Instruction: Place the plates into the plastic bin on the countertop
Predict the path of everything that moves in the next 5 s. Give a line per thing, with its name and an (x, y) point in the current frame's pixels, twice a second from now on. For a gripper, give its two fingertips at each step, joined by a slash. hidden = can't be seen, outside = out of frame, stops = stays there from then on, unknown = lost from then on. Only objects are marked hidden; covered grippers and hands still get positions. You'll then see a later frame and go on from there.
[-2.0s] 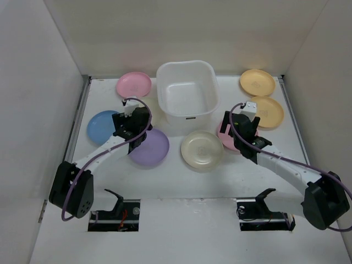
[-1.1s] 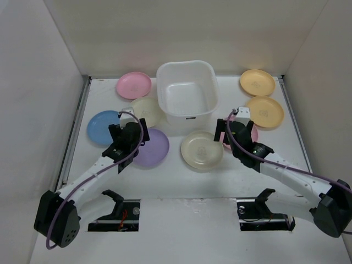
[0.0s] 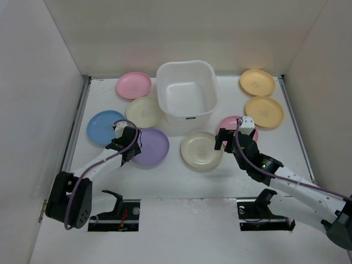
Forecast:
purple plate: (149, 147) (151, 144) (151, 148) (157, 106) (185, 71) (189, 83) (190, 95) (187, 100) stops
cream plate: (202, 150) (202, 150) (202, 150) (202, 150) (202, 150) (202, 150) (202, 150) (202, 150) (199, 151) (184, 154) (176, 136)
robot's left gripper: (125, 153)/(133, 150) (131, 151)/(133, 150) (130, 152)/(131, 152) (135, 110)/(136, 110) (165, 73)/(166, 73) (171, 82)/(172, 82) (174, 88)/(179, 88) (174, 81)/(194, 82) (151, 98)/(172, 97) (128, 123)/(150, 119) (117, 142)/(138, 135)
robot's right gripper: (216, 136)/(235, 136) (216, 136)/(235, 136) (214, 138)/(234, 137) (213, 138)/(232, 138) (212, 139)/(231, 138) (211, 140)/(230, 138) (205, 154)/(224, 152) (207, 162)/(224, 164) (212, 158)/(220, 162) (201, 166)/(201, 166) (204, 125)/(204, 125)

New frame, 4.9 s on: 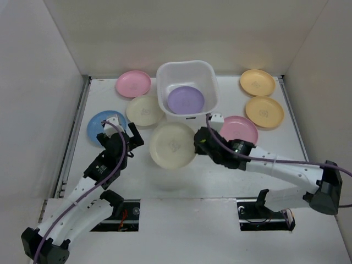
cream plate: (173, 145) (190, 90) (188, 92) (188, 102) stops
blue plate: (107, 127) (107, 127) (107, 127) (107, 127) (107, 127) (107, 127) (106, 130) (105, 107) (152, 78) (184, 83) (187, 95)
robot's left gripper: (117, 138)/(137, 132) (119, 145)/(139, 138) (118, 146)/(138, 139) (114, 151)/(131, 142) (99, 153)/(107, 140) (102, 154)/(105, 142) (102, 148)/(102, 146) (96, 132)/(96, 131) (134, 82)/(135, 80) (167, 83)/(168, 82) (174, 90)/(182, 89)
robot's right gripper: (196, 142)/(196, 142) (218, 80)/(218, 80) (205, 89)/(206, 89) (191, 92)/(205, 92) (188, 115)/(204, 113) (193, 121)/(209, 119) (197, 123)/(212, 121) (200, 122)/(216, 121) (222, 122)/(237, 125) (241, 128)/(255, 135) (243, 137)/(256, 145)

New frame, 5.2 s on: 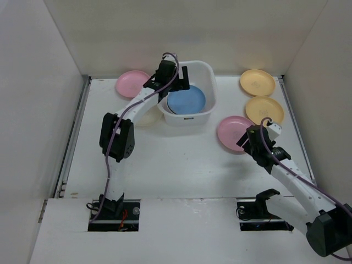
pink plate: (238, 133) (238, 133) (238, 133) (237, 126) (219, 95) (188, 84) (187, 95) (186, 100) stops
cream plate: (144, 111) (144, 111) (144, 111) (144, 111) (144, 111) (144, 111) (144, 111) (144, 111) (144, 111) (142, 111) (136, 104)
robot's left gripper: (172, 86)/(189, 84) (163, 76)/(185, 76) (145, 95)/(165, 93) (128, 116)/(148, 110) (121, 137)/(138, 129) (119, 140)/(137, 130) (117, 141)/(133, 129) (121, 139)/(133, 126) (127, 127)/(135, 116) (131, 122)/(133, 119) (121, 125)/(122, 124)
robot's right gripper: (241, 141)/(254, 149) (250, 145)/(259, 156) (248, 145)/(251, 149) (251, 139)/(251, 139) (237, 90)/(237, 90) (206, 88)/(206, 88) (200, 89)/(206, 91) (197, 87)/(212, 89) (215, 108)/(231, 110) (226, 117)/(240, 121) (232, 119)/(246, 124)

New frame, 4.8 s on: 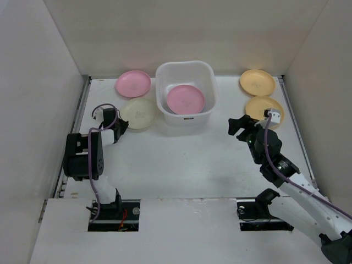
cream plate: (139, 113) (128, 84) (172, 80) (186, 85) (186, 93) (186, 99) stops
yellow plate: (265, 112) (265, 112) (265, 112) (265, 112) (265, 112) (265, 112) (265, 112) (265, 112) (262, 106) (239, 77) (201, 76)
robot's left gripper: (126, 124)/(127, 124) (113, 98)/(113, 98) (157, 83)/(158, 83) (174, 85)/(176, 84) (168, 88)/(185, 86) (156, 88)/(177, 87) (143, 129)/(162, 126) (131, 128)/(150, 123) (127, 131)/(147, 126) (124, 137)/(143, 130) (117, 139)/(135, 130)
robot's right gripper: (230, 118)/(245, 122) (236, 121)/(249, 127) (253, 125)/(265, 134) (259, 127)/(270, 138) (263, 129)/(272, 142) (269, 134)/(273, 148) (269, 125)/(271, 138) (268, 122)/(269, 129) (265, 124)/(265, 124) (249, 101)/(249, 101) (211, 75)/(211, 75)

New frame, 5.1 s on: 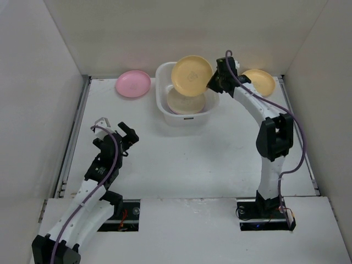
yellow plate: (192, 76) (190, 88) (187, 96) stops
pink plate: (133, 84) (133, 84) (133, 84) (133, 84) (133, 84) (137, 79) (147, 68) (180, 71) (190, 86) (186, 96) (187, 97)
robot's left gripper: (115, 140)/(132, 130) (111, 140)/(127, 128) (115, 121)/(126, 107) (128, 106)/(132, 97) (123, 101)/(126, 93) (125, 96)/(125, 95) (117, 93)/(117, 92) (162, 78)/(163, 77) (172, 85)/(174, 85) (164, 90)/(180, 88) (158, 76)/(178, 74)
robot's right gripper: (209, 86)/(209, 86) (204, 90)/(206, 91) (199, 90)/(212, 94) (215, 94)/(227, 99) (216, 96)/(228, 100) (227, 96)/(239, 102) (239, 98)/(250, 106) (247, 101)/(258, 109) (253, 102)/(263, 111) (258, 104)/(266, 115) (262, 99)/(265, 110)

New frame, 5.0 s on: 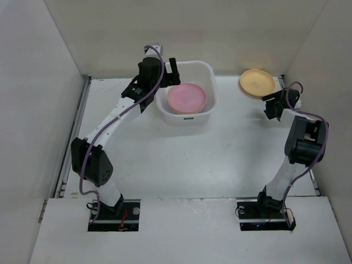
yellow plate: (257, 82) (257, 82) (254, 82) (245, 80) (203, 67) (187, 86) (188, 92) (187, 97) stops
robot's left gripper: (158, 76)/(178, 74) (142, 74)/(162, 70) (134, 76)/(154, 71) (129, 86)/(148, 79) (124, 120)/(143, 113) (121, 131)/(140, 124) (121, 135)/(140, 127) (122, 136)/(141, 129) (125, 146)/(144, 140) (115, 144)/(135, 137) (105, 146)/(126, 137)
robot's right gripper: (262, 99)/(265, 110) (260, 91)/(261, 102) (259, 96)/(259, 96) (248, 98)/(248, 98) (209, 79)/(209, 79) (202, 95)/(203, 95) (199, 92)/(204, 94) (193, 86)/(207, 89) (213, 109)/(233, 113) (248, 129)/(266, 138) (248, 130)/(266, 141)

